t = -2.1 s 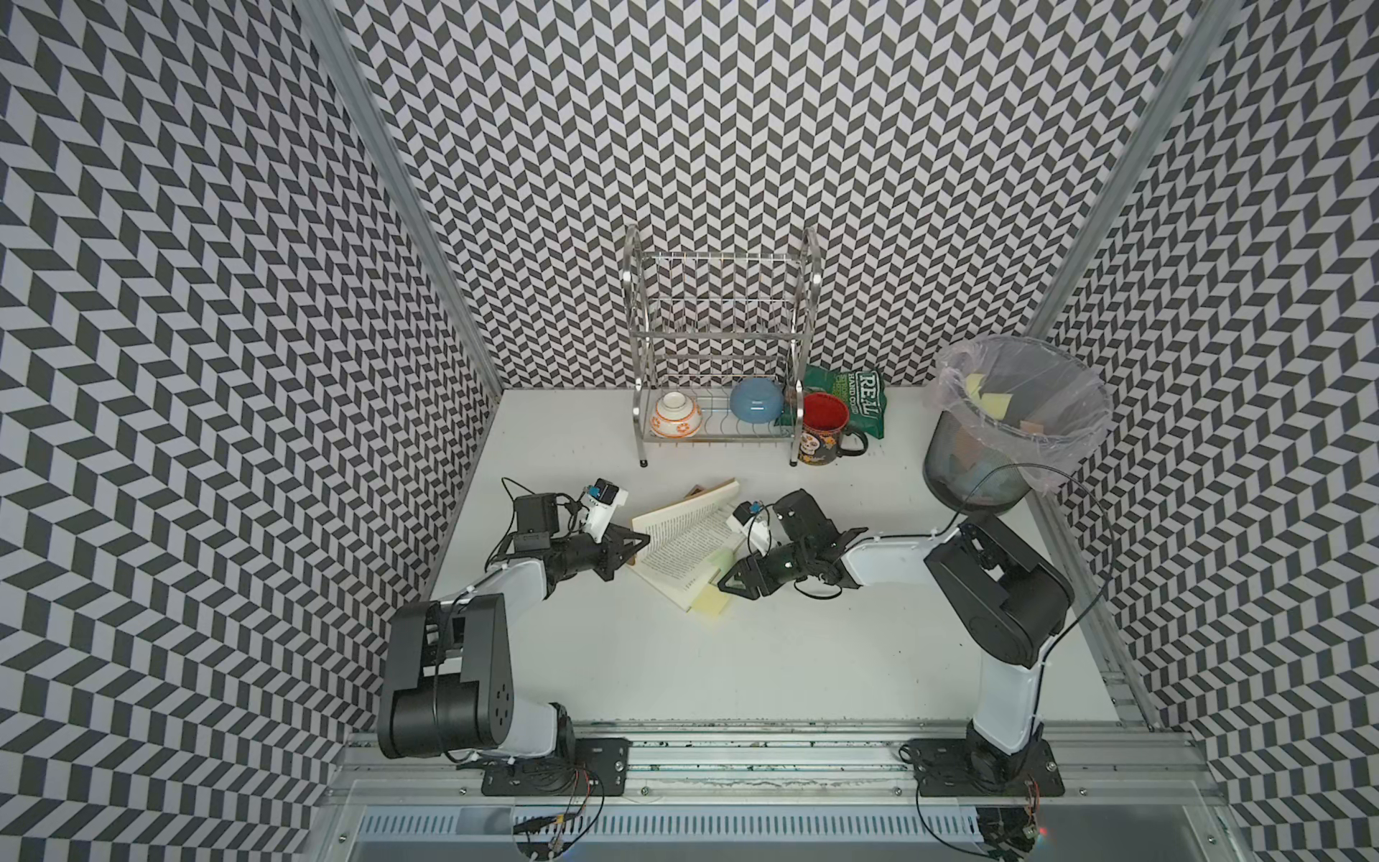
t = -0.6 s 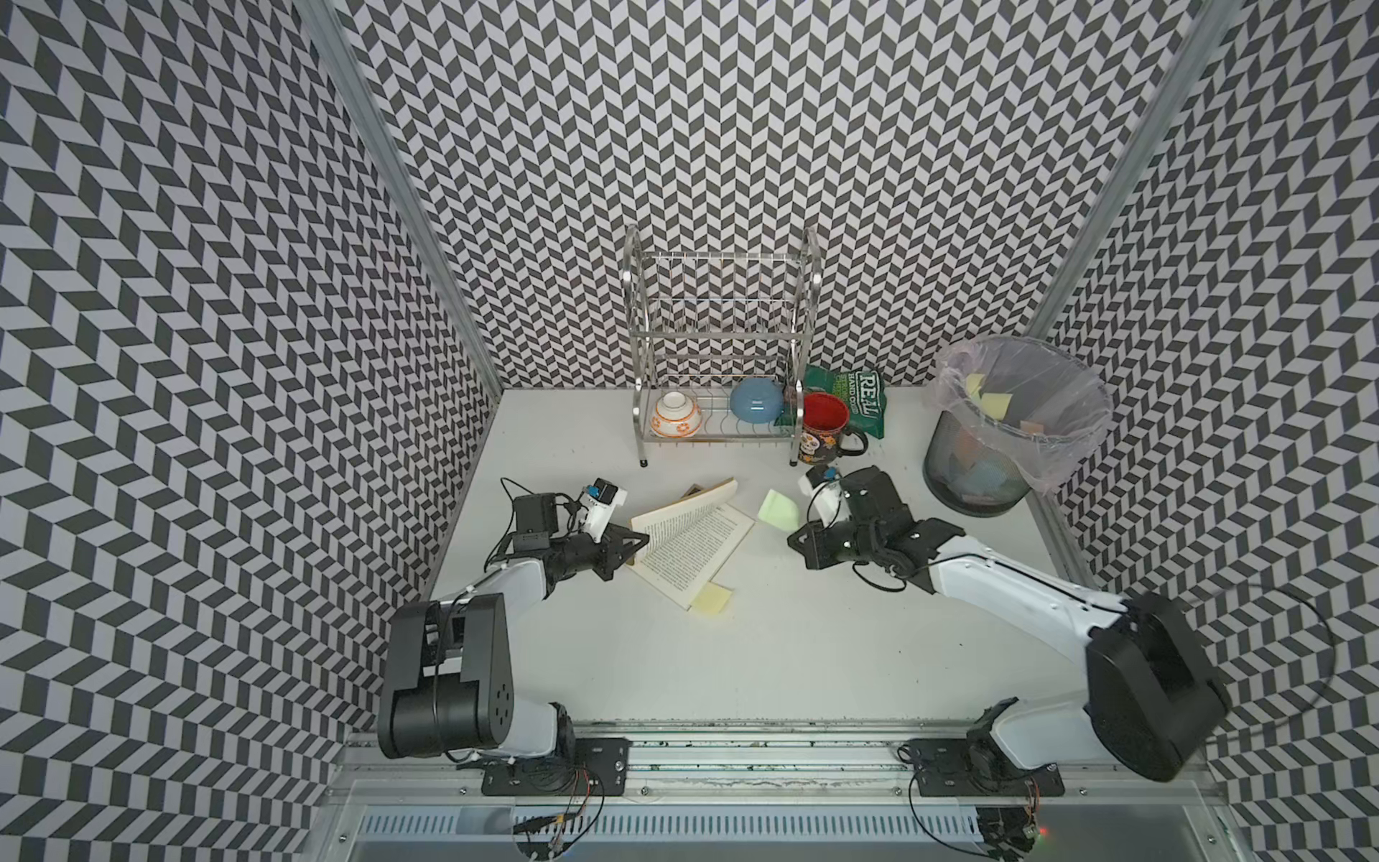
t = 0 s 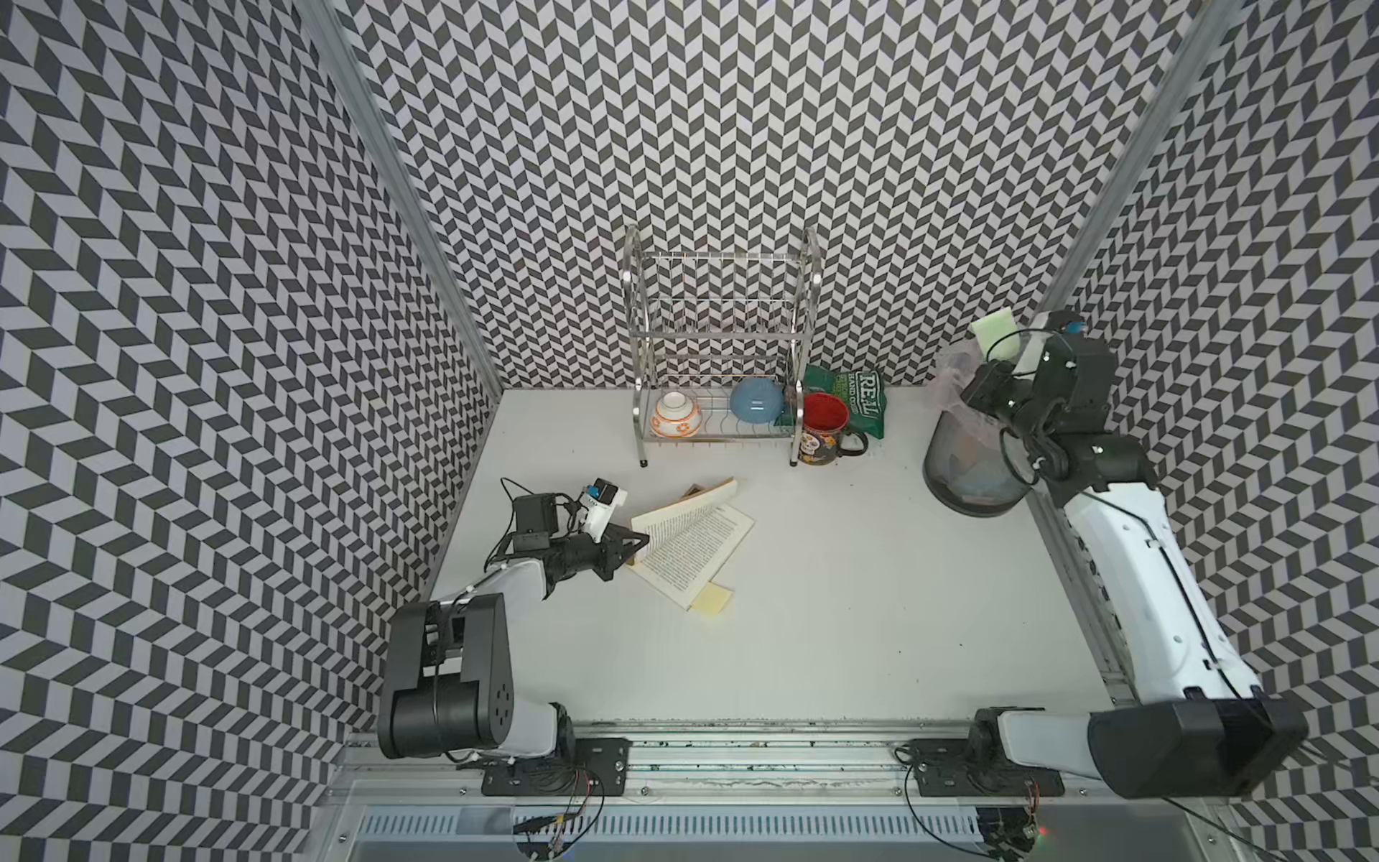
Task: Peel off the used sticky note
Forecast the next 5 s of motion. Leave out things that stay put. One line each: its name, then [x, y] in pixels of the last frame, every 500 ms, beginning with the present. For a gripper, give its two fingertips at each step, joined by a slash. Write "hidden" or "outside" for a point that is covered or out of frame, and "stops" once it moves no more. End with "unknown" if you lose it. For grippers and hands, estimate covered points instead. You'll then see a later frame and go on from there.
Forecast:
pale green sticky note: [996, 334] [985, 394] hidden hidden [985, 394] stops
robot's left gripper: [645, 537]/[645, 538] [645, 537]/[645, 538] [634, 528]/[654, 545] [602, 491]/[634, 516] [614, 517]/[632, 525] [629, 535]/[646, 545] [631, 550]/[648, 561] stops
robot's right gripper: [980, 370]/[983, 371] [1002, 365]/[1029, 381] [964, 347]/[1003, 366] [763, 526]/[793, 525] [690, 580]/[715, 580] [685, 603]/[710, 607] [687, 606]/[713, 610] [699, 592]/[726, 597] [699, 594]/[726, 599] [698, 595]/[724, 600] [691, 587]/[717, 592]

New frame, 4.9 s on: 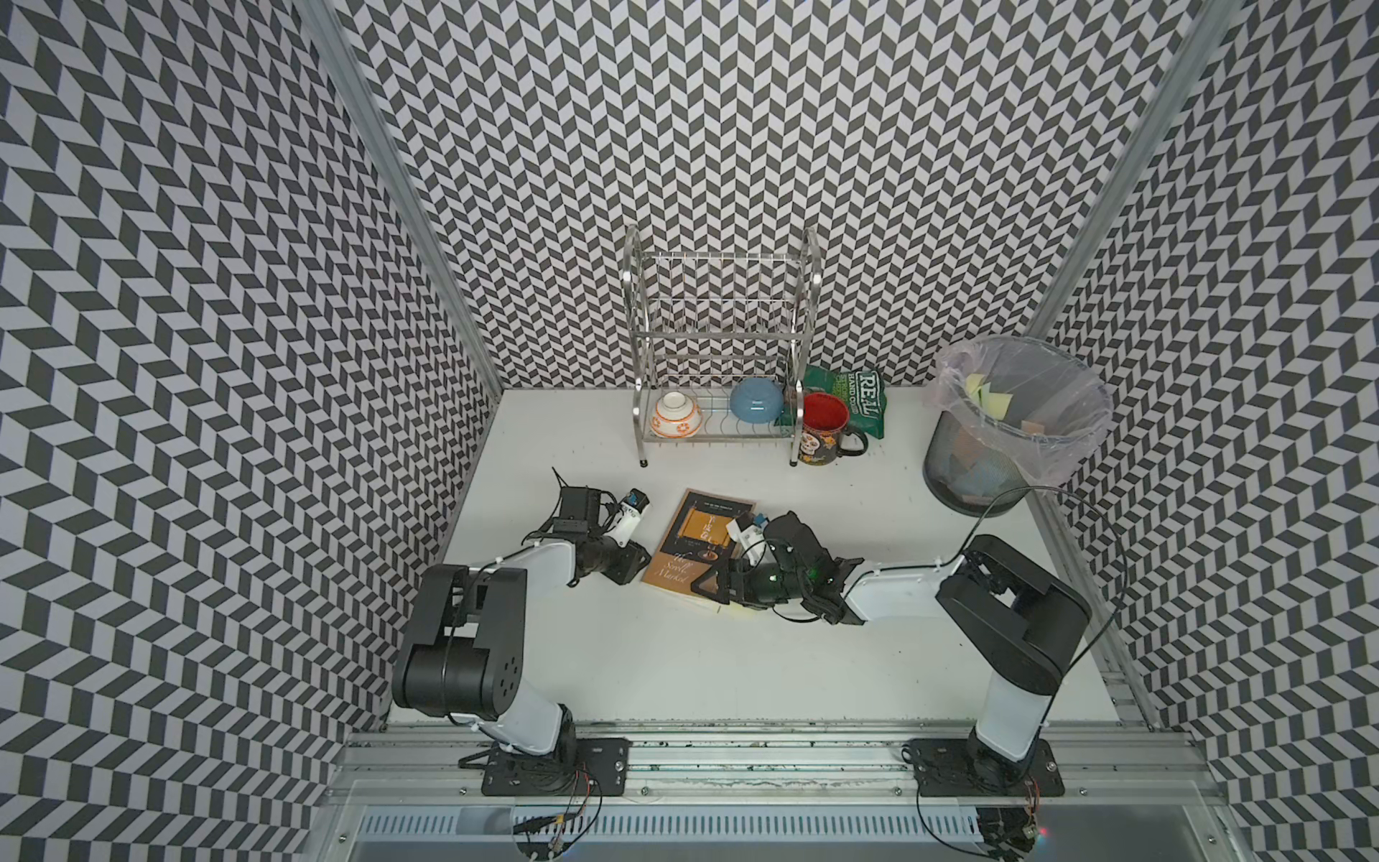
robot's left gripper: [631, 549]/[648, 560] [631, 550]/[649, 561] [632, 550]/[652, 563] [644, 533]/[671, 568] [673, 559]/[696, 604] [682, 555]/[706, 606] [684, 547]/[709, 593] [692, 561]/[697, 570] [691, 561]/[692, 562] [665, 543]/[666, 544] [650, 541]/[652, 542]
robot's right gripper: [692, 587]/[717, 592] [693, 587]/[715, 593] [695, 576]/[712, 582] [695, 558]/[711, 565] [699, 545]/[714, 553] [697, 542]/[712, 551] [695, 538]/[708, 547] [696, 539]/[711, 549] [730, 538]/[753, 547] [745, 591]/[769, 597] [719, 609]/[736, 615]

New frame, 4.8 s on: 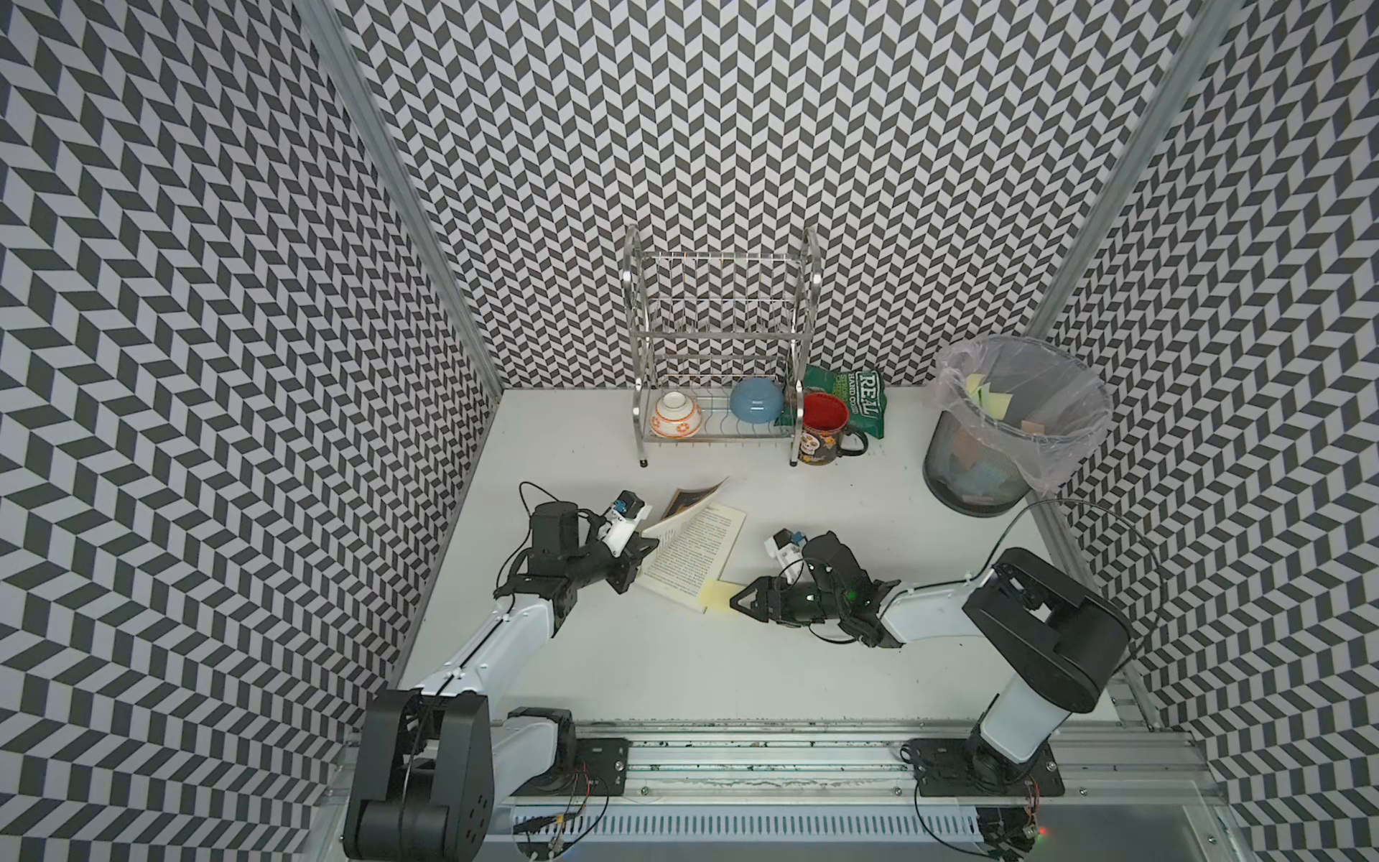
yellow sticky note: [720, 597] [718, 597] [757, 573] [803, 529] [900, 450] [1010, 364] hidden hidden hidden hidden hidden
robot's left gripper: [654, 540]/[655, 541] [648, 541]/[649, 542] [651, 541]/[652, 543] [664, 554]/[673, 566] [641, 493]/[670, 535] [596, 477]/[636, 511] [590, 484]/[631, 517] [547, 481]/[599, 498] [548, 508]/[600, 518] [575, 500]/[624, 512] [570, 491]/[621, 500]
robot's right gripper: [731, 604]/[751, 609] [724, 611]/[725, 612] [761, 586]/[762, 586] [803, 559]/[805, 559] [887, 453]/[889, 454] [1009, 371]/[1011, 373] [992, 357]/[1029, 380] [900, 393]/[945, 402] [878, 521]/[935, 522] [907, 495]/[968, 502] [909, 494]/[967, 498]

